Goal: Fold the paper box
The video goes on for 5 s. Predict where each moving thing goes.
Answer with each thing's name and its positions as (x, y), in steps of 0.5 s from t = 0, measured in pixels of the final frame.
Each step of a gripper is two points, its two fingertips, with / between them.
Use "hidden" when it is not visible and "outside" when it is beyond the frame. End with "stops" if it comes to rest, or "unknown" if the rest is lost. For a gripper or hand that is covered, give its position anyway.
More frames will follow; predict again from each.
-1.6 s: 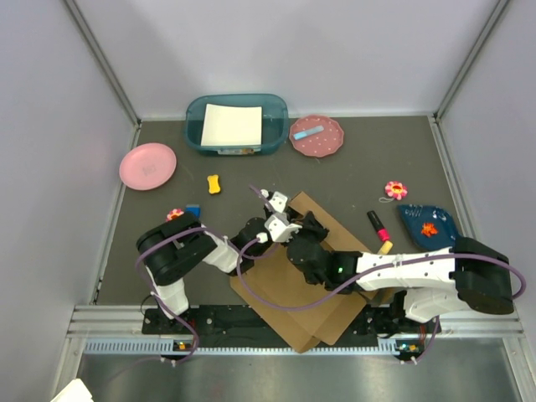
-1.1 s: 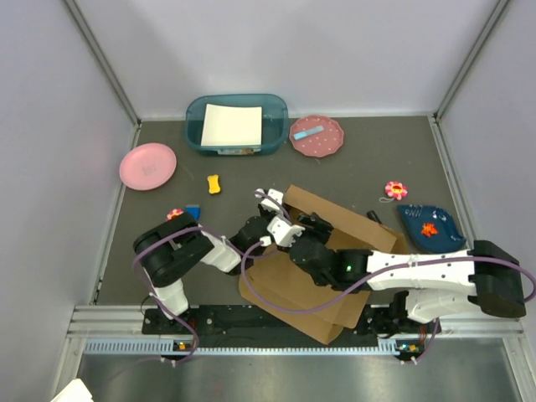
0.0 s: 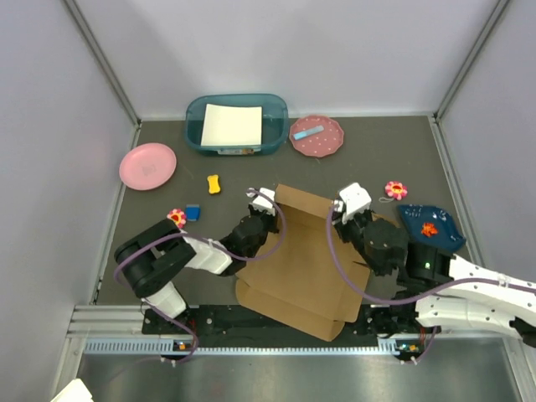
robot's left gripper: (277, 204)/(277, 204) (266, 209)/(266, 209) (260, 211)/(260, 211) (259, 212)/(259, 212) (259, 213)/(259, 213) (255, 216)/(255, 216) stops
robot's right gripper: (331, 206)/(339, 202) (320, 208)/(325, 206) (343, 201)/(364, 197) (356, 207)/(374, 204) (356, 208)/(369, 206) (349, 211)/(349, 211) (338, 217)/(349, 218) (349, 238)/(362, 242) (352, 241)/(366, 247) (349, 236)/(355, 238) (341, 234)/(341, 234)

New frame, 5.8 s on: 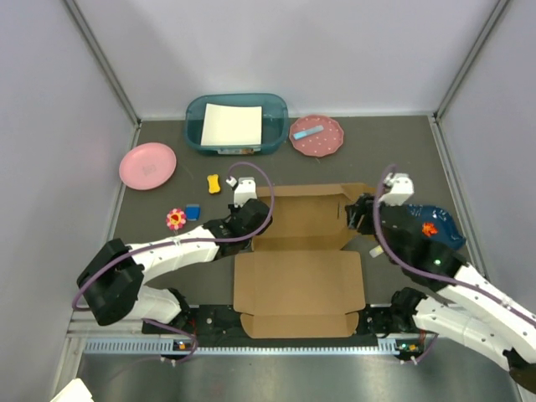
brown cardboard box: (302, 260) (303, 260) (303, 260) (302, 260) (299, 263) (294, 270) stops
robot's right gripper: (348, 205)/(364, 205) (386, 208)/(401, 213) (383, 208)/(396, 216) (370, 205)/(380, 212) (351, 208)/(359, 212) (344, 216)/(352, 218) (342, 218)/(350, 218) (337, 220)/(344, 219) (335, 221)/(343, 220) (334, 222)/(342, 221) (327, 222)/(338, 220)

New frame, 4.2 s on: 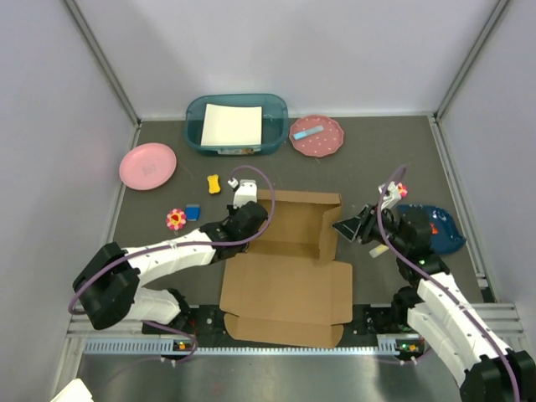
brown cardboard box: (290, 271) (290, 270) (291, 269) (294, 267) (294, 269) (294, 269) (292, 270) (291, 271) (293, 266) (298, 252) (297, 244)
robot's left gripper: (248, 218)/(248, 218) (248, 218)/(248, 218) (248, 218)/(248, 218) (248, 218)/(248, 218) (251, 217)/(251, 217) (249, 219)/(249, 219) (247, 219)/(247, 219) (248, 220)/(248, 220) (246, 218)/(246, 218) (249, 206)/(249, 206) (256, 196)/(256, 196)
robot's right gripper: (332, 223)/(340, 222) (334, 223)/(343, 222) (326, 220)/(338, 218) (332, 214)/(339, 213) (334, 219)/(339, 218) (338, 216)/(338, 216) (334, 220)/(339, 218) (332, 230)/(339, 229) (323, 226)/(342, 222) (337, 214)/(358, 210) (339, 186)/(357, 189)

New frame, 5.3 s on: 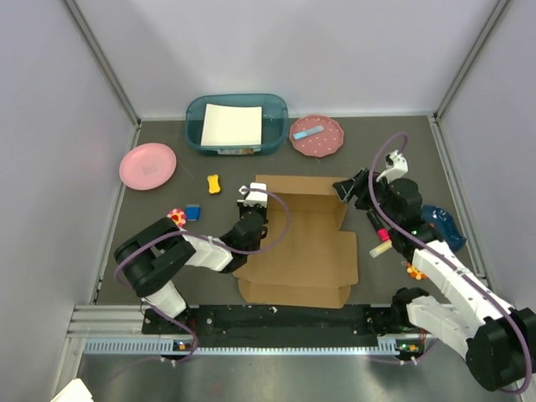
robot's left gripper: (256, 195)/(256, 195) (252, 198)/(259, 199) (243, 202)/(260, 206) (245, 202)/(265, 211) (245, 179)/(258, 178) (255, 182)/(266, 182) (256, 190)/(266, 190) stops
robot's right gripper: (335, 183)/(351, 186) (336, 185)/(348, 187) (337, 186)/(349, 188) (337, 186)/(349, 188) (338, 188)/(350, 189) (338, 189)/(351, 190) (339, 190)/(351, 191) (342, 196)/(351, 197) (344, 197)/(352, 199) (344, 201)/(358, 206) (344, 196)/(356, 200)

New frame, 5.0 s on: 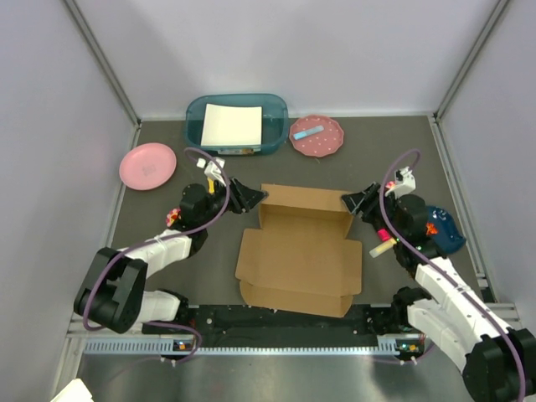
brown cardboard box: (301, 250) (301, 250) (301, 250) (301, 250) (301, 250) (301, 250) (301, 250) (301, 248) (293, 241) (293, 199) (293, 172)
robot's left gripper: (259, 193)/(267, 193) (261, 193)/(266, 193) (260, 194)/(265, 194) (247, 188)/(261, 186) (223, 194)/(239, 193) (207, 219)/(224, 217) (204, 224)/(222, 220) (204, 224)/(222, 220) (203, 222)/(220, 218) (204, 199)/(222, 195) (213, 172)/(229, 169)
robot's right gripper: (344, 196)/(356, 199) (344, 197)/(355, 200) (345, 200)/(356, 203) (350, 191)/(367, 195) (309, 192)/(335, 176) (304, 218)/(316, 196) (304, 211)/(309, 197) (306, 200)/(308, 195) (309, 190)/(309, 190) (360, 157)/(360, 157) (349, 196)/(349, 196)

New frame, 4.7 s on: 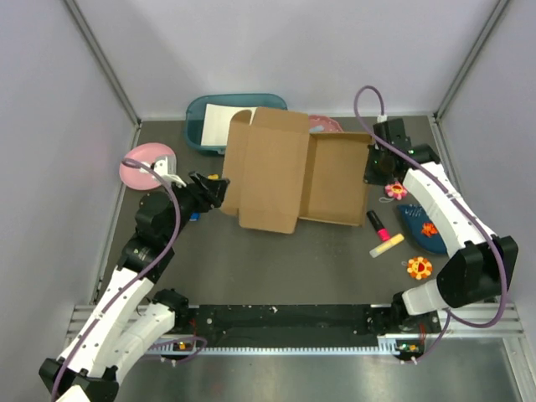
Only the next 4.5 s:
brown cardboard box: (295, 172) (292, 173) (287, 174) (279, 176) (273, 177) stops
black marker with pink cap: (378, 226) hidden hidden hidden hidden hidden (378, 226) (377, 225) (376, 226) (352, 194)
robot's left gripper: (210, 183)/(228, 179) (219, 169)/(234, 166) (232, 187)/(248, 183) (230, 188)/(247, 184) (240, 164)/(258, 162) (239, 173)/(257, 172) (236, 194)/(253, 192) stops
robot's right gripper: (367, 181)/(367, 181) (339, 211)/(339, 211) (323, 228)/(323, 228) (307, 216)/(315, 230) (332, 209)/(349, 218) (368, 201)/(389, 208) (373, 214)/(392, 221) (372, 217)/(388, 220) (375, 217)/(381, 218) (368, 179)/(374, 180)

